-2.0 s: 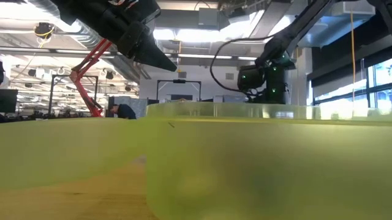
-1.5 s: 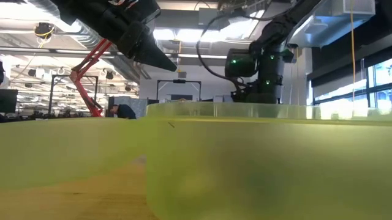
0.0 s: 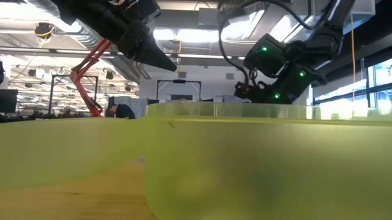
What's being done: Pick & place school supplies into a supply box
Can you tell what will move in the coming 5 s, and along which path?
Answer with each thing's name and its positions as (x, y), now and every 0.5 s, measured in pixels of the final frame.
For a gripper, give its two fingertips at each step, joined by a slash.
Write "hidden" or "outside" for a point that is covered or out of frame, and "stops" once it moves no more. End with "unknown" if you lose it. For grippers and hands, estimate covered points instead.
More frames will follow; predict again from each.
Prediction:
pink pen: hidden hidden hidden hidden hidden hidden hidden (256, 97) (286, 54) (291, 32) (247, 60)
robot's right gripper: (239, 159)/(243, 156) (241, 160)/(246, 158) (254, 162)/(258, 160) (260, 162)/(262, 160) (260, 159)/(261, 158) (259, 157)/(259, 156) (256, 146)/(257, 145) (265, 111)/(264, 111) (330, 42)/(324, 44) (292, 57)/(285, 57) (273, 99)/(266, 99)

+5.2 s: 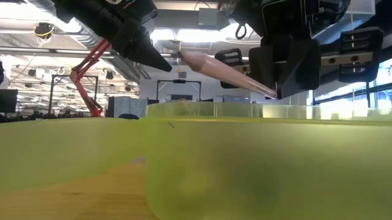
robot's left gripper: (170, 69)/(171, 69) (171, 69)/(171, 69) (171, 69)/(171, 69) (175, 65)/(177, 59) (173, 87)/(182, 84) (176, 124)/(187, 123) (172, 138)/(184, 138) (167, 146)/(176, 147) (173, 147)/(174, 147) (193, 118)/(194, 117) (254, 52)/(256, 51)
robot's right gripper: (274, 100)/(267, 100) (266, 126)/(260, 126) (261, 121)/(244, 119) (281, 75)/(269, 79) (259, 64)/(254, 67) (264, 75)/(258, 78) (266, 77)/(260, 80) (266, 78)/(260, 81) (268, 81)/(262, 83) (268, 82)/(262, 84) (282, 100)/(275, 102)

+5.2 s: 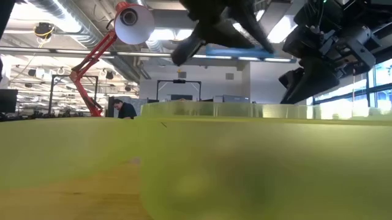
translucent green hinged supply box: (235, 161) (235, 161) (235, 161) (235, 161) (235, 161) (235, 161) (236, 161) (238, 161) (240, 162) (246, 162) (250, 161)
robot's left gripper: (264, 58)/(266, 56) (283, 108)/(286, 105) (270, 121)/(275, 118) (253, 94)/(273, 80) (67, 86)/(90, 80) outside outside outside outside outside outside
robot's right gripper: (286, 104)/(279, 106) (295, 113)/(288, 114) (295, 113)/(288, 114) (295, 113)/(288, 114) (300, 114)/(292, 116) (299, 113)/(292, 116) (299, 113)/(292, 116) (299, 114)/(293, 117) (314, 113)/(307, 118) (339, 135)/(326, 138) (323, 177)/(308, 177)

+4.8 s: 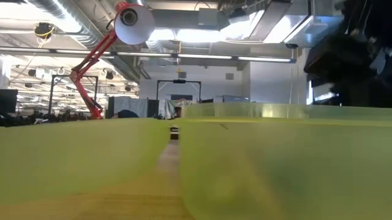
translucent green hinged supply box: (249, 163) (249, 156) (249, 159) (249, 158) (248, 146) (246, 127) (246, 125) (245, 112) (245, 110) (247, 132) (251, 143)
robot's right gripper: (328, 158)/(313, 160) (320, 175)/(305, 175) (321, 176)/(307, 176) (321, 175)/(307, 176) (321, 176)/(306, 176) (321, 176)/(307, 176) (324, 177)/(309, 177) stops

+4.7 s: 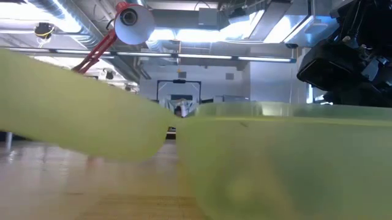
translucent green hinged supply box: (250, 147) (251, 141) (254, 135) (267, 135) (271, 140) (276, 144) (276, 144) (277, 144) (274, 143) (256, 142) (249, 141)
robot's left gripper: outside outside (87, 52)/(86, 40) (185, 56)/(193, 45) (226, 96)/(231, 88) (227, 113)/(228, 106) (215, 133)/(213, 132) (216, 133)/(214, 133) (220, 133)/(218, 133) (212, 100)/(210, 98) outside
robot's right gripper: (325, 178)/(310, 178) (326, 178)/(311, 179) (325, 177)/(310, 178) (325, 177)/(310, 178) (323, 175)/(309, 176) (315, 166)/(303, 170) (313, 166)/(301, 169) (312, 165)/(301, 169) (313, 165)/(301, 169) (340, 165)/(325, 169) (383, 51)/(356, 63)

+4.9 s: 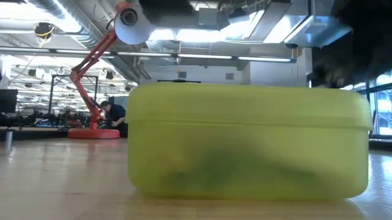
robot's left gripper: (195, 17)/(192, 4) (139, 38)/(134, 28) (119, 58)/(115, 50) (120, 55)/(116, 47) (113, 59)/(111, 51) (104, 48)/(100, 41) (104, 52)/(101, 45) stops
robot's right gripper: (366, 92)/(345, 100) (374, 54)/(354, 65) (366, 47)/(348, 56) (379, 36)/(360, 45) (391, 35)/(369, 44) (390, 31)/(368, 41) (367, 26)/(349, 35) (363, 28)/(345, 35) stops

